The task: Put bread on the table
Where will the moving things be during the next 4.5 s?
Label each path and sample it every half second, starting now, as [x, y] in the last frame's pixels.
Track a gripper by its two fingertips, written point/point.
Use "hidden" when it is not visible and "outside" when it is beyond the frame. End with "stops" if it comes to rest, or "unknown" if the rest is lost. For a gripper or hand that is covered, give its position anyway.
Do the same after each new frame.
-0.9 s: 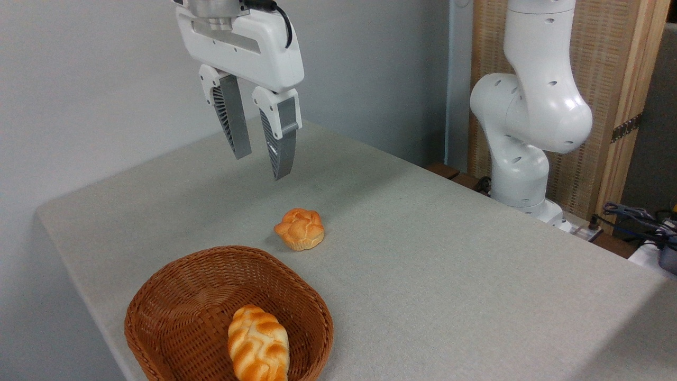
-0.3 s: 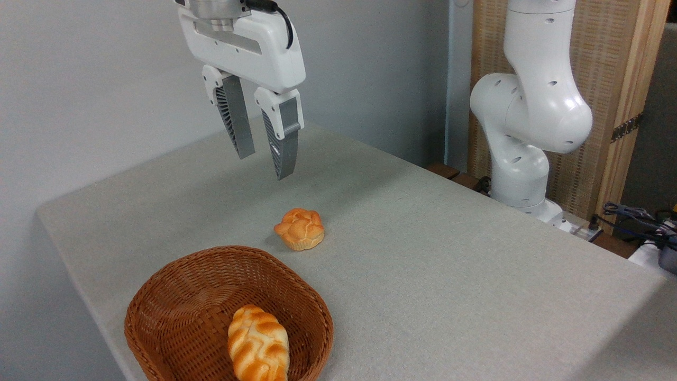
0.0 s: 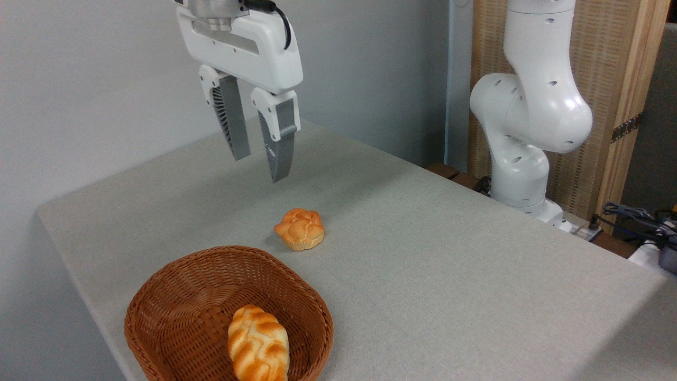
long braided bread loaf: [259, 347] [259, 347] [259, 347] [260, 351] [261, 354] [247, 341] [257, 271] [322, 248] [369, 263] [367, 265]
robot gripper: [242, 158]/[279, 180] [225, 206]/[267, 232] [221, 279]/[266, 307] [233, 305]/[266, 326] [245, 331]/[266, 346] [235, 324]/[252, 338] [246, 257]/[261, 266] [313, 236]/[322, 245] [332, 234]/[345, 249] [297, 212]/[324, 237]

